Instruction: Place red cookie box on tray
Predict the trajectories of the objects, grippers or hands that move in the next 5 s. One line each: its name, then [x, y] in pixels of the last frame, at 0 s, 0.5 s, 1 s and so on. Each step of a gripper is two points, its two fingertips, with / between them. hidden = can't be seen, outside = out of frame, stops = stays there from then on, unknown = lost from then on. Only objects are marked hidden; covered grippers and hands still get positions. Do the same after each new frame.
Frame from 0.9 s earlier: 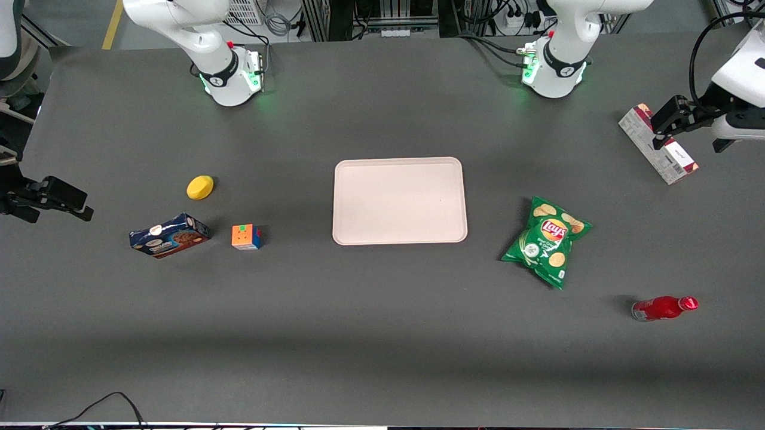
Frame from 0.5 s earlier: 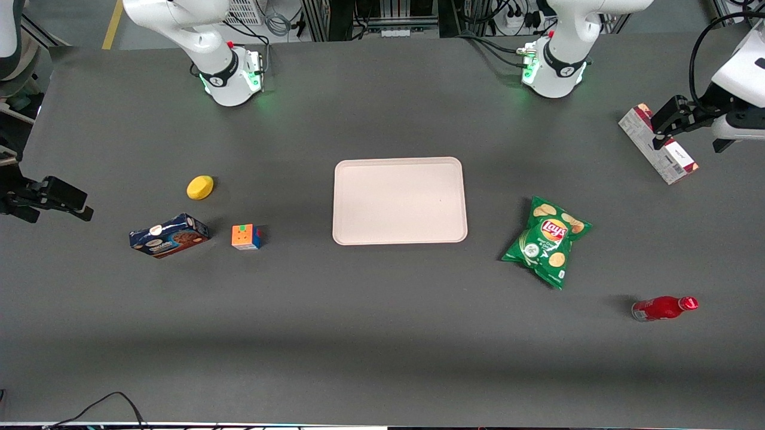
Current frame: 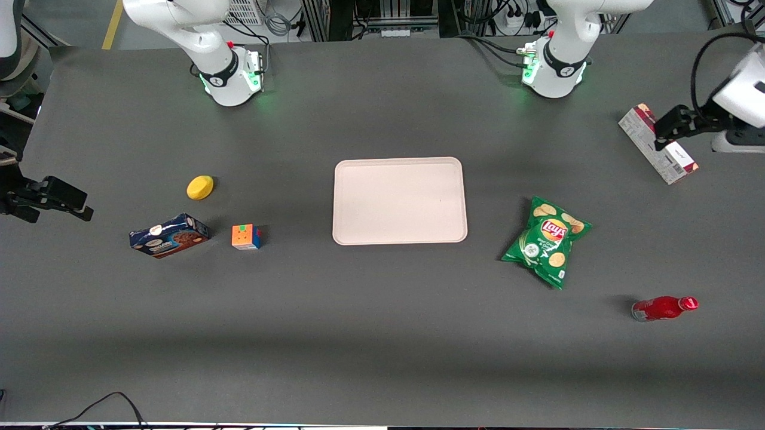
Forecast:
red cookie box: [659, 143] [659, 143] [659, 143] [659, 143] [659, 143] [659, 143] [659, 143] [660, 143] [661, 143] [667, 155] [648, 183]
gripper: [656, 147]/[708, 148] [698, 151]/[740, 142] [694, 153]/[729, 141] [670, 147]/[698, 134] [661, 147]/[688, 134] [655, 147]/[682, 134] [652, 146]/[678, 133] [653, 145]/[669, 136] [656, 144]/[662, 141] [661, 154]/[667, 151] [652, 182]/[660, 181]

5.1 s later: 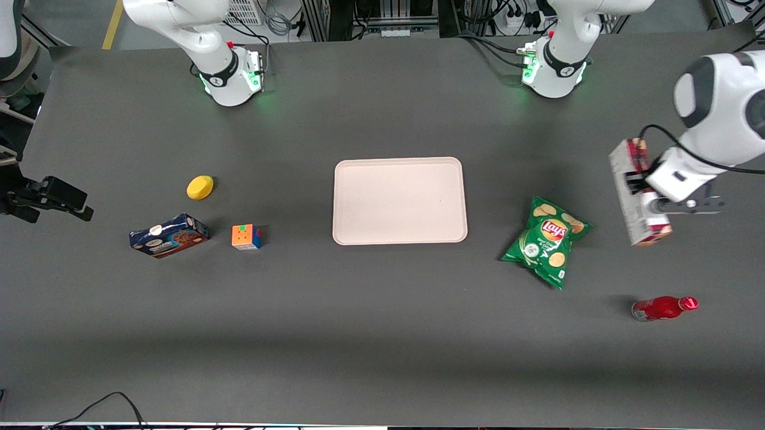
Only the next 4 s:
red cookie box: [639, 192] [538, 198] [472, 199] [449, 197] stops
gripper: [636, 190]/[644, 190] [530, 198]/[538, 198] [462, 198]/[469, 198] [442, 191]/[448, 191] [440, 193]/[447, 193] [441, 195]/[450, 195] [430, 201]/[461, 200] [477, 223]/[515, 222] [605, 216]/[650, 212]

